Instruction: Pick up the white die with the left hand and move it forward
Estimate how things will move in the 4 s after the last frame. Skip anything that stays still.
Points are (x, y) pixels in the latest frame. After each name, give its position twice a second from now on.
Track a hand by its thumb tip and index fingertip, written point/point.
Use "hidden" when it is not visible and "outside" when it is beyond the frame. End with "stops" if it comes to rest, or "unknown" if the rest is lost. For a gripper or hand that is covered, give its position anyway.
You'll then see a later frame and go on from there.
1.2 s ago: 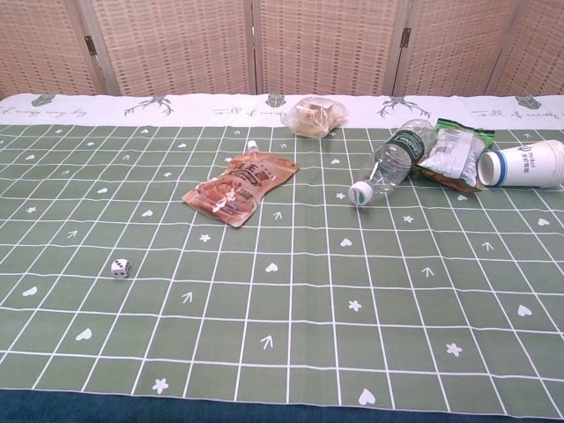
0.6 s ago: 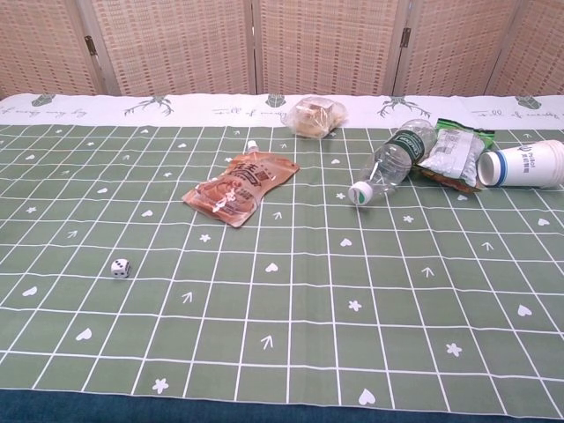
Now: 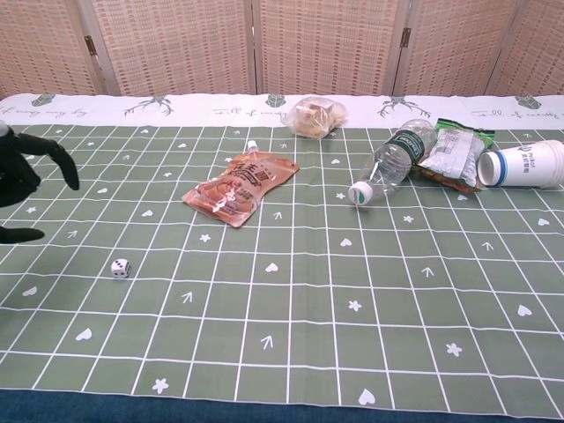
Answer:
white die: (121, 269) (121, 269) (121, 268) (121, 266) (123, 261) (135, 242) (172, 199) (192, 176) (193, 170)
left robot hand: (43, 234)/(76, 188) (101, 278)/(132, 236) (121, 277)/(142, 249) (123, 271)/(137, 255) (123, 267)/(131, 254) (134, 247)/(142, 235) (146, 168)/(148, 110) outside outside

